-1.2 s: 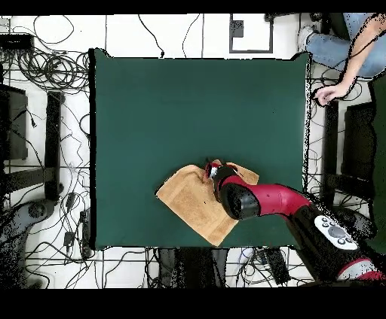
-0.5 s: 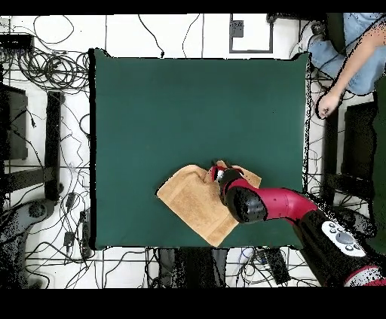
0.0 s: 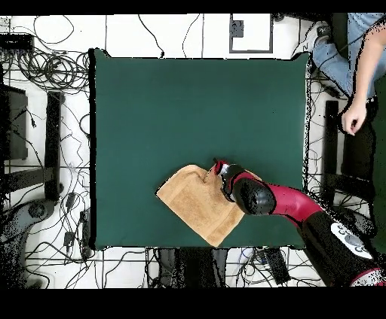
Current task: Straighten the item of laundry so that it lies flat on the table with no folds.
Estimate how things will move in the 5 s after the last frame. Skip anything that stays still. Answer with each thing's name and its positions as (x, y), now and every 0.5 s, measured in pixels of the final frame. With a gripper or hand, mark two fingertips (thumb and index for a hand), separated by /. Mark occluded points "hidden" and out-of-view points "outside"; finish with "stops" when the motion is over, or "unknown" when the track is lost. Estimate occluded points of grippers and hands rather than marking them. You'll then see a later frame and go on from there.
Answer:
tan towel: (207, 198) (207, 198) (207, 198) (207, 198) (207, 198) (207, 198) (207, 200) (204, 208) (200, 221) (196, 231) (194, 234)
human hand: (355, 131)/(350, 134) (377, 136)/(374, 140) (383, 134)/(378, 138) outside outside outside outside outside outside outside outside
gripper: (218, 160)/(227, 164) (219, 160)/(227, 164) (219, 159)/(227, 164) (219, 159)/(227, 164) (219, 159)/(227, 164) (219, 160)/(227, 165) (215, 165)/(223, 171) (212, 178)/(220, 184) (203, 203)/(211, 209) (196, 215)/(204, 221) (200, 222)/(200, 222)

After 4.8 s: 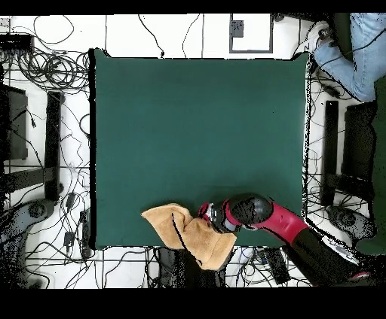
tan towel: (194, 234) (194, 235) (196, 233) (199, 217) (211, 196) (220, 182) (224, 167) (231, 159) (233, 164) stops
gripper: (196, 219)/(203, 224) (201, 224)/(201, 224) (208, 221)/(208, 221) (222, 187)/(222, 187) (237, 167)/(237, 167) (249, 158)/(249, 158) (249, 145)/(249, 145) (256, 144)/(256, 144) (258, 166)/(258, 166) stops

